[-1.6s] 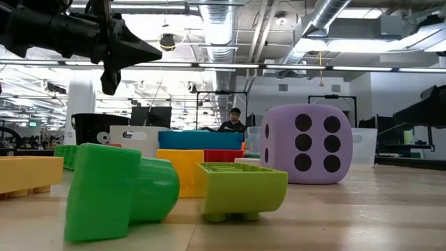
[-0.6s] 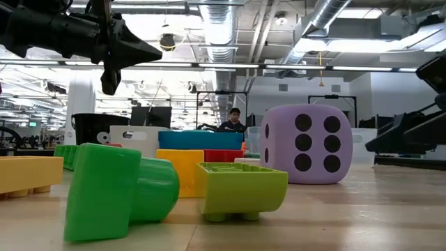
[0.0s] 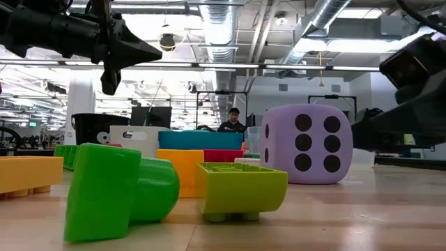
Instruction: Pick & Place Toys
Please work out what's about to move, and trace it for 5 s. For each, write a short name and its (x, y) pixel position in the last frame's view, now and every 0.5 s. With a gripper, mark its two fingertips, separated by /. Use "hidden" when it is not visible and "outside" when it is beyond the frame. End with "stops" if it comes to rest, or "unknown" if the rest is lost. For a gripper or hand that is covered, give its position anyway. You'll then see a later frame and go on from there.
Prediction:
purple foam die: (306, 144) (296, 144) (287, 144) (280, 144) (274, 144) (269, 144) (258, 143) (245, 142) (234, 142) stops
yellow toy block: (180, 173) (180, 173) (180, 173) (180, 173) (180, 173) (180, 173) (177, 173) (174, 174) stops
robot's right gripper: (365, 126)/(327, 141) (330, 127)/(307, 140) (313, 136)/(299, 146) (320, 145)/(299, 157) (304, 140)/(291, 156) (290, 156)/(282, 167) (278, 118)/(263, 141) (280, 128)/(259, 142) (270, 143)/(255, 145) (270, 147)/(255, 148) (282, 175)/(274, 163)

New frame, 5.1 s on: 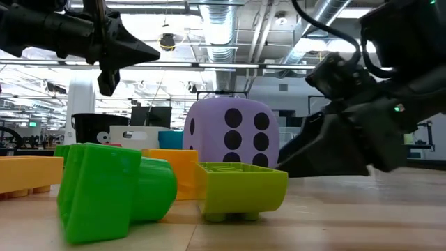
purple foam die: (231, 142) (229, 142) (226, 142) (224, 142) (212, 141) (195, 140) (191, 140) (183, 141) (169, 102) (198, 86) (218, 126)
robot's left gripper: (159, 55)/(159, 55) (160, 71)/(160, 71) (162, 65)/(162, 65) (162, 65)/(162, 65) (162, 61)/(162, 61) (162, 61)/(162, 61) (162, 61)/(162, 61) (157, 56)/(157, 56) (154, 53)/(154, 53) (148, 43)/(148, 43) (126, 0)/(126, 0)
robot's right gripper: (274, 171)/(273, 160) (270, 168)/(271, 159) (272, 139)/(263, 143) (275, 133)/(261, 141) (254, 110)/(243, 128) (247, 92)/(233, 116) (220, 100)/(218, 119) (200, 116)/(212, 131) (180, 75)/(192, 96) (211, 33)/(229, 46) (207, 85)/(217, 93)

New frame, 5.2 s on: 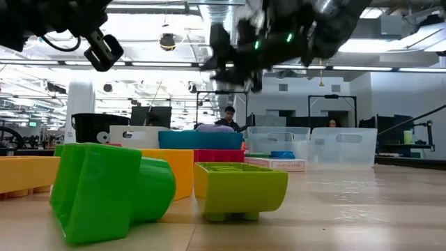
robot's left gripper: outside outside (156, 43)/(156, 43) (170, 49)/(167, 30) (170, 57)/(168, 40) (183, 92)/(188, 84) (196, 121)/(203, 112) (192, 134)/(204, 128) (188, 141)/(200, 138) (190, 151)/(204, 149) (194, 150)/(208, 147)
robot's right gripper: (199, 64)/(208, 73) outside/(246, 12) (278, 61)/(286, 66) (262, 63)/(270, 65) (251, 70)/(260, 72) (249, 74)/(257, 77) (254, 67)/(262, 71) (266, 64)/(273, 70) stops

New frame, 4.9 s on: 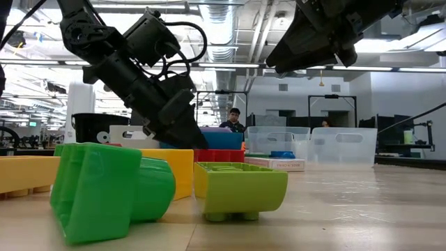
long red toy block: (216, 160) (216, 160) (216, 160) (217, 158) (229, 121) (190, 88) (147, 81) (137, 116) (146, 123) (146, 135) (146, 135)
robot's left gripper: (192, 149)/(206, 146) (197, 160)/(211, 159) (198, 159)/(213, 155) (199, 159)/(212, 155) (208, 140)/(220, 130) (183, 68)/(192, 58) (133, 79)/(145, 80) (123, 110)/(136, 115) (133, 113)/(148, 116) (140, 117)/(156, 116) (154, 109)/(143, 88)
robot's right gripper: (268, 64)/(275, 70) (268, 65)/(275, 71) (268, 65)/(275, 71) (268, 65)/(275, 71) (272, 44)/(281, 51) (272, 43)/(281, 50) (272, 44)/(281, 51) (272, 44)/(281, 51) (271, 46)/(280, 53) (271, 46)/(280, 53) (269, 53)/(276, 60)

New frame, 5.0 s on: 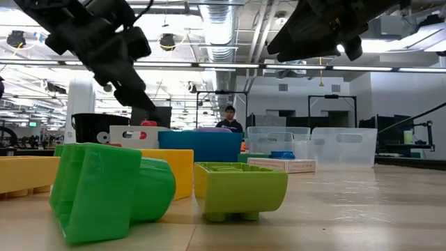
long green toy block: (85, 158) (85, 158) hidden hidden hidden hidden (134, 158) (134, 158) (134, 158) (136, 153) (138, 148)
robot's left gripper: (154, 109)/(143, 88) (101, 137)/(65, 124) (103, 148)/(66, 146) (93, 165)/(59, 168) (92, 160)/(74, 162) (121, 127)/(111, 125) (140, 77)/(140, 77) (132, 111)/(127, 101) (124, 147)/(117, 142) (124, 167)/(117, 166) (130, 159)/(127, 158)
robot's right gripper: (269, 53)/(276, 60) (266, 58)/(274, 64) (267, 65)/(274, 71) (272, 77)/(280, 82) stops

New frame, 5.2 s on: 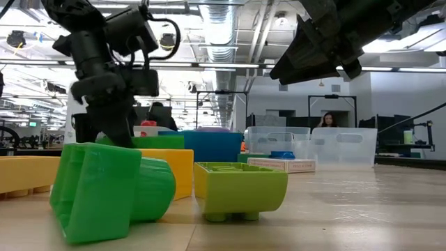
long red toy block: (146, 135) (146, 135) (146, 135) (146, 135) (151, 134) (158, 132) stops
long green toy block: (139, 146) (146, 124) (153, 101) (149, 102) (143, 123) (141, 140) (141, 140) (141, 140) (141, 140) (141, 140) hidden
robot's left gripper: (135, 156)/(132, 154) (167, 89)/(171, 87) (155, 90)/(162, 91) (141, 104)/(149, 107) (132, 119)/(144, 123) (142, 122)/(160, 121) (161, 108)/(167, 91) (156, 72)/(139, 35) (123, 77)/(68, 34) (142, 122)/(86, 104) (158, 152)/(111, 143)
robot's right gripper: (272, 76)/(280, 82) (269, 73)/(278, 80) (250, 77)/(259, 82) (249, 81)/(257, 85) (249, 82)/(258, 86) (249, 82)/(258, 86) (248, 84)/(255, 87) (234, 51)/(235, 62) outside/(229, 14) (230, 4)/(230, 21) (230, 8)/(231, 24)

